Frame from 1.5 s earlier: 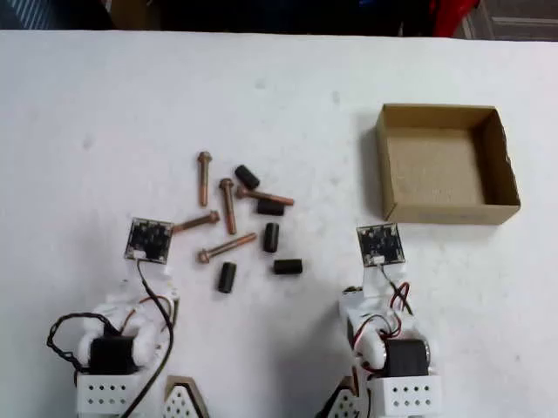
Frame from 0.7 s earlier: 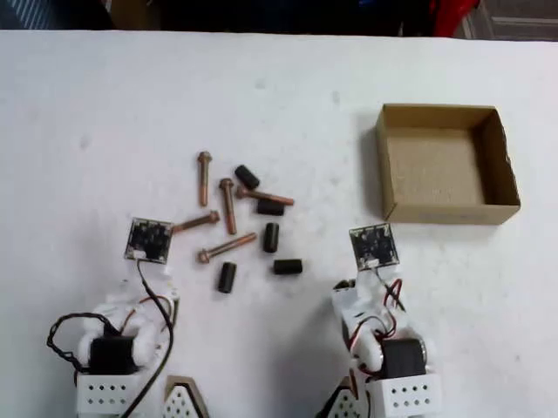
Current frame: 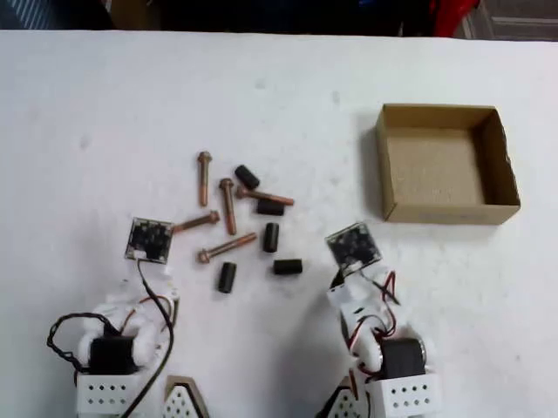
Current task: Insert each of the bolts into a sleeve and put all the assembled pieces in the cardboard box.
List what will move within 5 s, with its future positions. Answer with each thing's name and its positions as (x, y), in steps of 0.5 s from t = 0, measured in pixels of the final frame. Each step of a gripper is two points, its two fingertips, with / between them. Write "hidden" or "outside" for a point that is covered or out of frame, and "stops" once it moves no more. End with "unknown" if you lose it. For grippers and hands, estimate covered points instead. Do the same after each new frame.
right gripper: (346, 265)/(356, 260) (357, 276)/(368, 269) (368, 288)/(380, 278) (342, 281)/(355, 265) (304, 267)/(316, 243) (291, 275)/(294, 246) (290, 283)/(287, 252) (290, 282)/(288, 253) (288, 279)/(288, 256) (288, 275)/(289, 258) (298, 273)/(303, 257)

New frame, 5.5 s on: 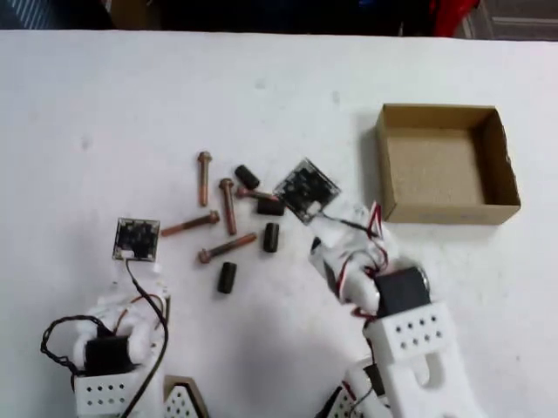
left gripper: (136, 291)/(145, 292) (141, 282)/(150, 284) (146, 268)/(154, 270) (150, 252)/(159, 255) (153, 244)/(162, 248) (151, 238)/(160, 243) (155, 226)/(164, 233) (164, 211)/(176, 224) (171, 208)/(185, 229) (180, 211)/(191, 233) (187, 214)/(194, 236)
right gripper: (330, 272)/(343, 259) (331, 278)/(346, 267) (333, 272)/(348, 262) (335, 263)/(351, 253) stops

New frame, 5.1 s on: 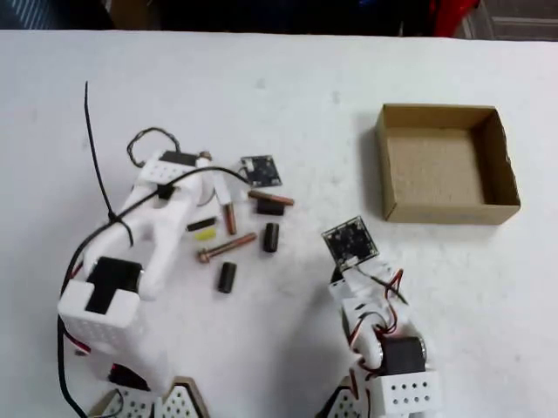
copper-colored bolt: hidden hidden hidden hidden hidden (186, 226) (174, 243) hidden (187, 199) (194, 195) (203, 189)
left gripper: (188, 215)/(194, 236) (191, 216)/(196, 233) (196, 217)/(200, 226) (197, 217)/(200, 226) (194, 213)/(200, 222) (188, 208)/(197, 214) (176, 226)/(186, 232) (177, 225)/(187, 230) (179, 191)/(192, 193) (186, 180)/(199, 181) (193, 174)/(208, 175)
right gripper: (338, 260)/(355, 252) (338, 260)/(355, 252) (338, 260)/(355, 252) (338, 260)/(355, 252) (338, 260)/(355, 252) (335, 260)/(352, 252) (316, 262)/(333, 252) (279, 262)/(294, 249) (259, 235)/(279, 223) (255, 230)/(275, 218) (255, 231)/(275, 219)

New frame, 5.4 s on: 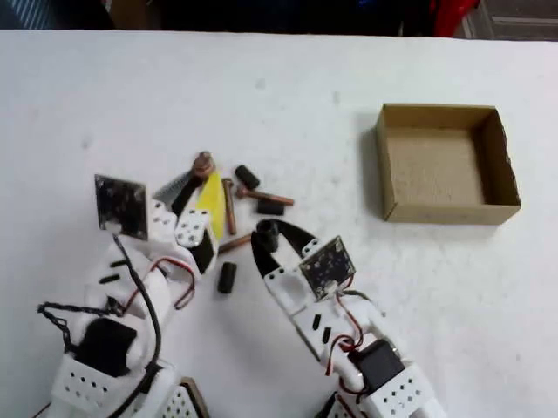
copper-colored bolt: (209, 184) (231, 183) (249, 189) (255, 199) (255, 200) (252, 196) (258, 203) (263, 218) (265, 223) (265, 223) (272, 233)
left gripper: (200, 169)/(214, 170) (218, 167)/(235, 168) (235, 174)/(254, 177) (240, 182)/(259, 185) (240, 184)/(258, 186) (237, 180)/(255, 183) (243, 188)/(261, 190) (250, 204)/(267, 206) (252, 209)/(269, 212) (249, 206)/(271, 208) (243, 199)/(290, 215)

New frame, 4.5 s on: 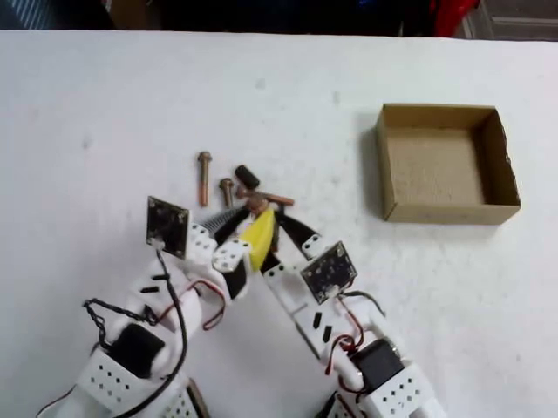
black cylindrical sleeve: (269, 232) (270, 233) (292, 228) (345, 221) (377, 217) hidden hidden hidden (415, 163) stops
copper-colored bolt: (265, 223) (272, 233) (296, 227) (348, 220) (385, 208) (399, 192) (414, 175) stops
left gripper: (249, 206)/(271, 208) (243, 199)/(290, 215) (204, 187)/(222, 188) (180, 210)/(194, 212) (163, 225)/(174, 227) (156, 228)/(167, 229) (149, 232)/(159, 232) stops
right gripper: (256, 227)/(278, 214) (258, 226)/(281, 214) (280, 219)/(303, 207) (332, 209)/(357, 201) (371, 197)/(395, 192) (388, 181)/(409, 179) (406, 166)/(423, 165) (408, 164)/(426, 163) (405, 160)/(434, 158) (391, 170)/(422, 165) (374, 184)/(406, 175)

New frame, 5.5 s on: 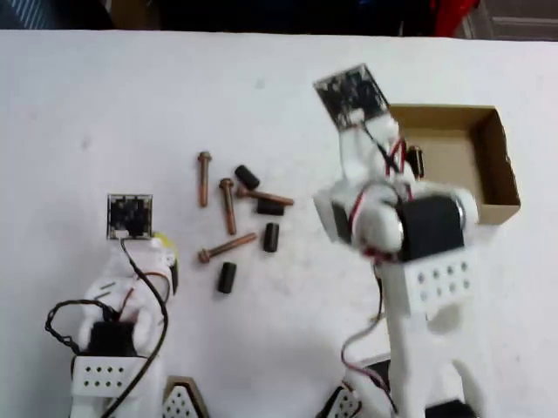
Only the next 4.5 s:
black cylindrical sleeve: (271, 237) (271, 237) (271, 237) (271, 237) (271, 237) (269, 236) (269, 237) (272, 241) (280, 249) hidden
right gripper: (357, 199)/(389, 185) (337, 225)/(368, 214) (306, 237)/(336, 227) (284, 236)/(313, 229) (270, 235)/(298, 234) (264, 235)/(290, 237) (261, 236)/(284, 238) (264, 241)/(281, 241) (277, 248)/(293, 243) (306, 241)/(320, 232)

